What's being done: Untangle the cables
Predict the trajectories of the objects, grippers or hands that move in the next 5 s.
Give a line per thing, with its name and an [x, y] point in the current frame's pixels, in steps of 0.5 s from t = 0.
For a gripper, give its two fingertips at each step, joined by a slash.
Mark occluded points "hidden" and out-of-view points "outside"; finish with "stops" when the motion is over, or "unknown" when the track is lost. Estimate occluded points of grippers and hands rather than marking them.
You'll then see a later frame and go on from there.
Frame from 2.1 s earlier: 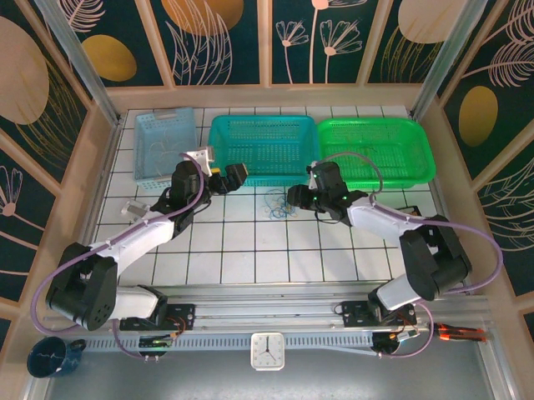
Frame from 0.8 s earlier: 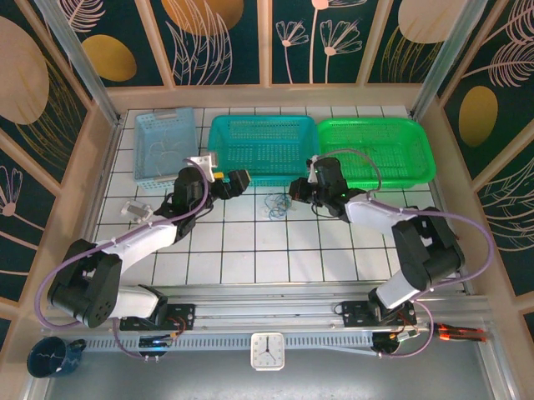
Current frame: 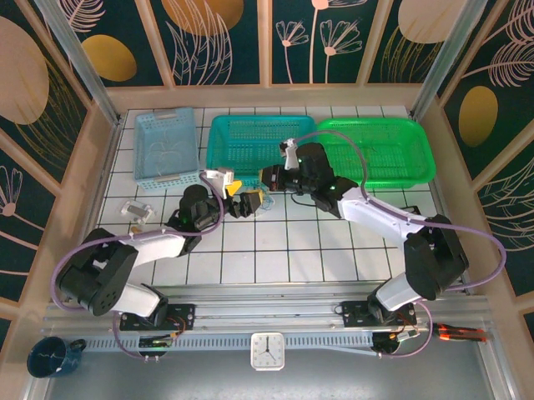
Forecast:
yellow cable: [262, 192] [256, 197] [257, 208] [258, 210] [258, 210] [258, 210] [258, 210] [258, 197] [255, 195] [250, 177] [259, 164]
blue cable: [264, 197] [259, 204] [258, 214] [259, 216] [259, 216] [259, 216] [259, 216] [259, 202] [259, 202] [252, 184] [262, 173]
white cable: [263, 202] [258, 214] [255, 218] [255, 219] [255, 219] [255, 219] [255, 219] [260, 209] [260, 209] [253, 193] [263, 184]
blue cable: [265, 201] [260, 207] [258, 216] [258, 218] [258, 218] [258, 218] [258, 218] [260, 205] [260, 205] [252, 187] [262, 177]
yellow cable: [264, 199] [258, 205] [258, 212] [258, 214] [258, 214] [258, 214] [258, 214] [260, 204] [258, 203] [252, 186] [261, 175]
robot's left gripper: [242, 183]/[261, 191] [248, 185]/[261, 192] [250, 194]/[258, 197] [242, 191]/[256, 195] [222, 182]/[245, 186] [218, 182]/[242, 185] [215, 183]/[239, 185] [219, 189]/[243, 194] [233, 187]/[256, 194] [243, 191]/[259, 196] [242, 197]/[257, 203]
robot's right gripper: [261, 175]/[261, 175] [252, 180]/[252, 180] [252, 153]/[252, 153] [264, 171]/[270, 172] [262, 197]/[274, 198] [256, 194]/[267, 195] [259, 193]/[259, 193] [254, 178]/[254, 178] [249, 181]/[249, 181] [245, 158]/[245, 158] [257, 147]/[257, 147]

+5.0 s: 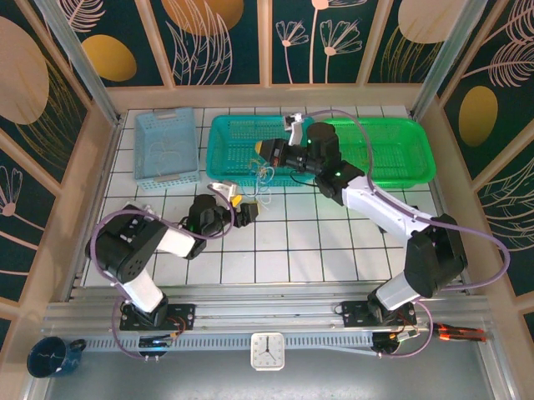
yellow cable: [259, 164] [258, 182] [249, 190] [251, 185] [281, 161] [316, 143] [349, 134] [359, 155] stops
blue cable: [262, 173] [261, 189] [252, 196] [249, 198] [252, 200] [252, 203] [253, 207] [262, 214] stops
white cable: [263, 184] [263, 202] [254, 206] [253, 208] [253, 209] [253, 211] [254, 214] [259, 219] stops
blue cable: [262, 177] [262, 193] [252, 199] [250, 201] [252, 203] [252, 205] [254, 209] [262, 217] stops
yellow cable: [261, 175] [261, 192] [252, 198] [250, 200] [251, 203] [251, 206] [253, 209] [260, 216] stops
robot's left gripper: [242, 197]/[257, 203] [241, 193]/[260, 203] [250, 199]/[260, 204] [255, 203]/[255, 203] [254, 208]/[254, 208] [253, 209]/[254, 210] [251, 208]/[258, 212] [248, 201]/[263, 209] [239, 192]/[260, 198] [230, 194]/[253, 198] [227, 199]/[250, 201]
robot's right gripper: [257, 147]/[257, 147] [254, 166]/[254, 166] [246, 177]/[246, 177] [255, 165]/[255, 165] [287, 130]/[287, 130] [310, 113]/[310, 113] [370, 109]/[370, 109] [378, 118]/[386, 127] [339, 126]/[348, 133] [284, 181]/[295, 183] [268, 225]/[279, 223]

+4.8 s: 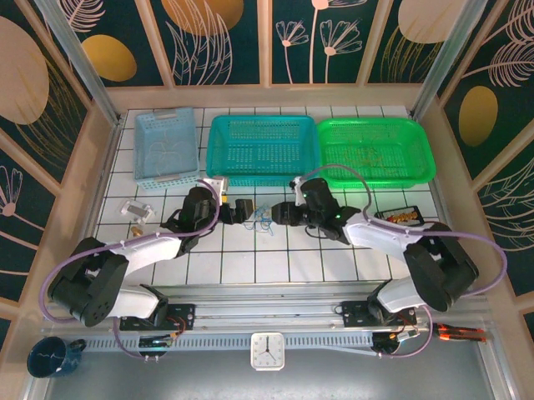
blue cable: [264, 217] [264, 217] [264, 216] [263, 215] [264, 212] [267, 205] [261, 206] [253, 199] [259, 177] [282, 161] [270, 179]
white cable: [258, 220] [258, 220] [258, 220] [258, 220] [259, 219] [263, 216] [260, 217] [253, 216] [262, 205] [293, 177] [277, 196]
blue cable: [264, 220] [264, 220] [263, 219] [262, 218] [262, 216] [265, 210] [261, 211] [253, 208] [258, 194] [288, 179] [274, 195]
yellow cable: [262, 218] [262, 218] [262, 218] [261, 217] [262, 216] [265, 210] [261, 211] [253, 208] [259, 197] [289, 177] [275, 195]
robot's left gripper: [227, 198]/[250, 201] [227, 199]/[250, 201] [227, 198]/[251, 200] [227, 198]/[251, 200] [228, 197]/[251, 200] [235, 196]/[258, 203] [247, 189]/[267, 197] [256, 196]/[266, 200] [254, 206]/[261, 209] [250, 209]/[260, 214] [245, 195]/[261, 203]
robot's right gripper: [273, 212]/[285, 211] [268, 232]/[279, 230] [269, 232]/[277, 230] [272, 229]/[272, 229] [271, 203]/[272, 203] [268, 195]/[268, 195] [262, 195]/[262, 195] [257, 179]/[257, 179] [269, 140]/[269, 140] [275, 125]/[275, 125] [269, 150]/[269, 150]

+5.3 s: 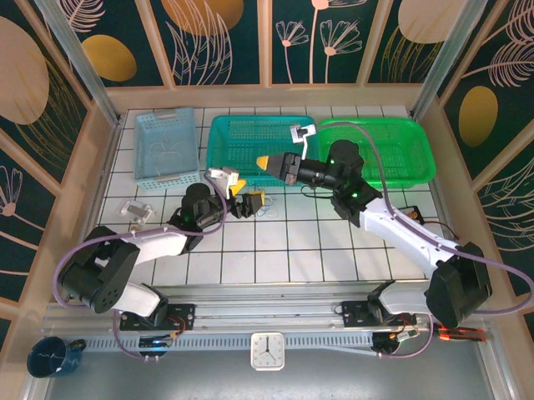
blue cable: [263, 189] [252, 195] [255, 165] [259, 152] [281, 134] [308, 113] [334, 91] [352, 67] [340, 63] [321, 62] [290, 82]
white cable: [267, 207] [258, 214] [252, 198] [251, 191] [253, 191] [256, 192] [258, 195] [261, 206] [261, 223] [262, 236] [263, 238]
blue cable: [265, 205] [254, 215] [250, 198] [248, 192] [251, 193] [256, 194] [261, 196] [267, 204] [265, 223] [262, 238] [259, 243]
yellow cable: [266, 205] [255, 213] [251, 198] [249, 193] [252, 193] [257, 193] [263, 194] [268, 202] [265, 223] [264, 239] [264, 244]
robot's left gripper: [245, 182]/[263, 192] [256, 186]/[263, 191] [254, 205]/[259, 207] [255, 209]/[255, 209] [253, 214]/[253, 214] [252, 217]/[252, 217] [251, 219]/[251, 219] [251, 219]/[251, 219] [252, 219]/[252, 219] [246, 215]/[258, 220] [243, 212]/[261, 219]
robot's right gripper: [258, 161]/[258, 161] [250, 163]/[250, 163] [266, 118]/[266, 118] [278, 101]/[278, 101] [328, 71]/[328, 71] [371, 38]/[371, 38] [406, 11]/[406, 11] outside outside outside [297, 40]/[297, 40]

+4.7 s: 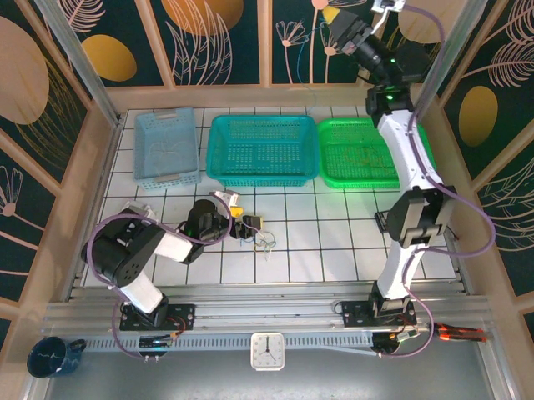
blue cable: [308, 65] [279, 93] [273, 141] [275, 146] stops
white cable: [264, 238] [262, 238] [262, 237] [261, 233] [263, 226] [265, 216] [263, 203] [260, 183] [249, 188] [250, 195] [252, 196]
blue cable: [259, 242] [259, 243] [259, 242] [259, 241] [259, 239] [259, 235] [265, 226] [264, 221] stops
yellow cable: [264, 242] [264, 245] [264, 244] [264, 242] [264, 239] [265, 234] [268, 225] stops
robot's left gripper: [243, 211]/[261, 218] [242, 212]/[261, 219] [240, 210]/[260, 217] [240, 208]/[260, 215] [240, 202]/[261, 205] [242, 194]/[263, 196] [244, 183]/[266, 184] [245, 169]/[267, 170] [244, 154]/[266, 155] [239, 164]/[262, 164] [238, 166]/[261, 166]
robot's right gripper: [326, 10]/[326, 10] [285, 61]/[285, 61] [267, 117]/[267, 117] [263, 126]/[270, 130] [277, 137]/[285, 139] [272, 203]/[283, 199] [263, 210]/[272, 204] [269, 219]/[274, 218] [272, 222]/[278, 221] [267, 201]/[276, 198] [273, 196]/[283, 191]

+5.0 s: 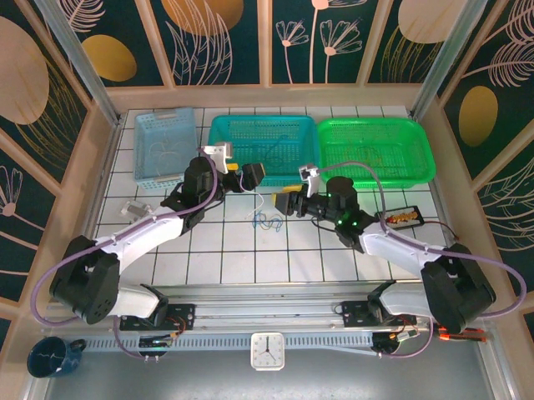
white cable: [252, 196] [253, 197] [253, 194] [257, 164] [261, 140] [264, 142] [268, 143] [268, 146] [265, 149] [258, 156] [215, 139]
robot's left gripper: [238, 166]/[261, 166] [240, 168]/[263, 168] [242, 167]/[264, 168] [243, 163]/[265, 163] [242, 182]/[264, 184] [239, 188]/[261, 191] [238, 178]/[257, 183] [246, 156]/[258, 160] [253, 156]/[258, 157] [247, 145]/[247, 145] [198, 110]/[198, 110]
robot's right gripper: [273, 196]/[283, 191] [265, 204]/[272, 197] [256, 202]/[259, 199] [257, 189]/[257, 189] [270, 141]/[270, 141] [278, 138]/[278, 138] [279, 142]/[279, 142] [275, 149]/[275, 149] [268, 153]/[268, 153] [266, 154]/[268, 154] [269, 162]/[272, 161]

